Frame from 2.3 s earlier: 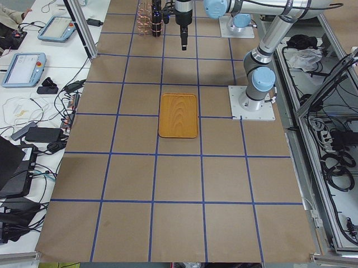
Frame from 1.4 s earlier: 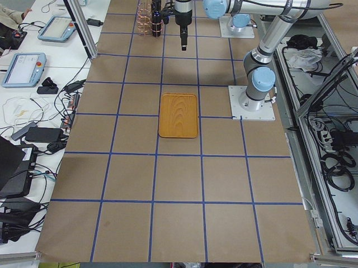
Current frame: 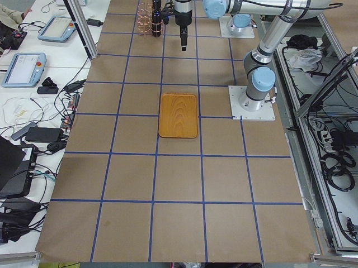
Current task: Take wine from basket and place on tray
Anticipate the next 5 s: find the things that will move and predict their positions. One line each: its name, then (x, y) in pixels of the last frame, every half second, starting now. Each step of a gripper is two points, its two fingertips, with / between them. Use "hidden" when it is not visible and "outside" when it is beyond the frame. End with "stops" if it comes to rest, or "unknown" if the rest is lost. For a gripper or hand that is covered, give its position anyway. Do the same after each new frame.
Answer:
dark wine bottle: hidden (181, 18) (179, 27) (177, 37) (175, 46) (173, 47) (170, 48) (168, 49) stops
robot's right gripper: outside outside (179, 10)/(180, 8) (176, 21)/(177, 18) (175, 31)/(176, 28) (170, 32)/(171, 29) (168, 34)/(169, 31) (168, 34)/(170, 31) (167, 34)/(170, 25) (165, 12)/(167, 4) outside

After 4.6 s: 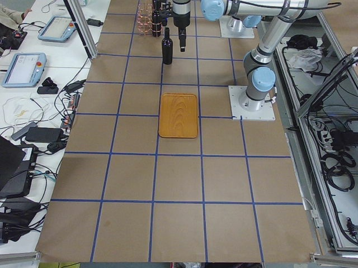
dark wine bottle: (167, 49) (167, 49) (167, 49) (167, 49) (167, 49) (167, 49) (167, 49) (167, 49) (167, 49) (164, 50) (162, 57)
robot's left gripper: (183, 52)/(182, 41) (179, 46)/(178, 34) (173, 32)/(175, 21) (166, 29)/(170, 19) (166, 34)/(170, 24) (166, 39)/(170, 30) (166, 40)/(170, 33) (165, 39)/(168, 33) (166, 40)/(168, 36) (165, 35)/(167, 32) (158, 42)/(160, 39)
robot's right gripper: (165, 8)/outside outside outside stops

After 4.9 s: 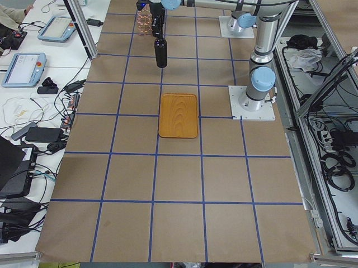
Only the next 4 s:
dark wine bottle: (161, 50) (166, 72) (172, 95) (175, 102) (177, 104) (178, 104) stops
robot's left gripper: (160, 38)/(162, 35) (159, 59)/(160, 56) (170, 87)/(171, 83) (173, 93)/(174, 88) (174, 96)/(175, 91) (176, 96)/(177, 92) (176, 96)/(178, 85) (178, 84)/(178, 71) (175, 55)/(174, 43)

